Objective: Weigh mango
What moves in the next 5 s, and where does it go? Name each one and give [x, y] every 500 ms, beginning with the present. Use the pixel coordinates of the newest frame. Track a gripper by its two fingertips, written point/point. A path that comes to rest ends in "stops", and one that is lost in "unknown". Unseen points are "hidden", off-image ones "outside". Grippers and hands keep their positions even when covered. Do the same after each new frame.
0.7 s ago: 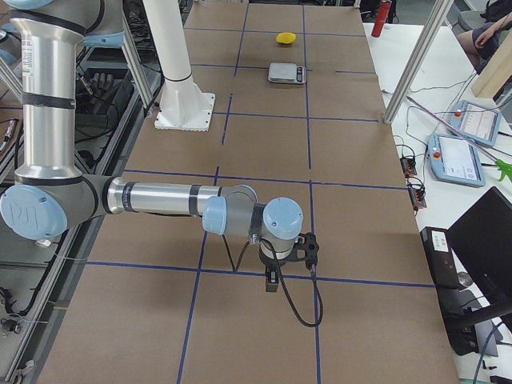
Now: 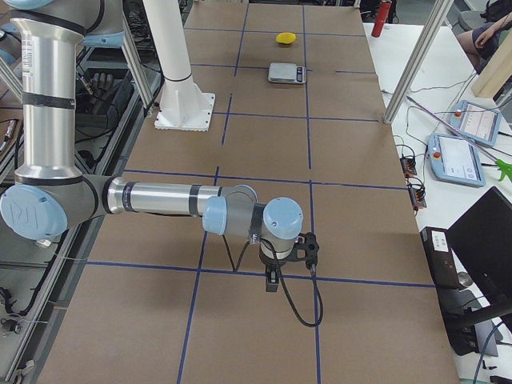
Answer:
yellow mango: [286, 38] [286, 38] [286, 38] [286, 38] [286, 38] [286, 38] [287, 38] [288, 39] [289, 43] [286, 53] [283, 63]
right gripper: outside outside outside [292, 30]/[292, 25] [290, 35]/[290, 29] [287, 41]/[288, 35] [287, 43]/[288, 38] [289, 45]/[290, 39] [289, 49]/[289, 43] [286, 59]/[286, 53] [282, 68]/[283, 62]

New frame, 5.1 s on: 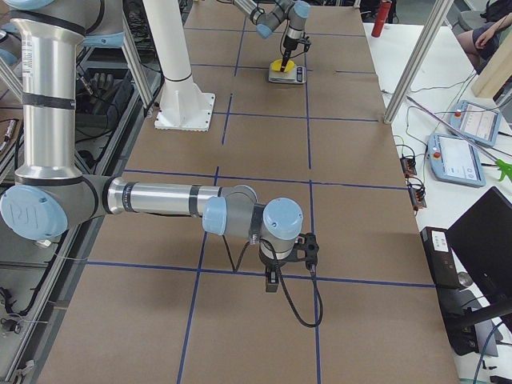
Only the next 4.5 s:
right gripper: [282, 71]/[282, 65] [283, 70]/[283, 63] [284, 62]/[285, 55] [290, 33]/[290, 28] outside outside outside outside outside outside

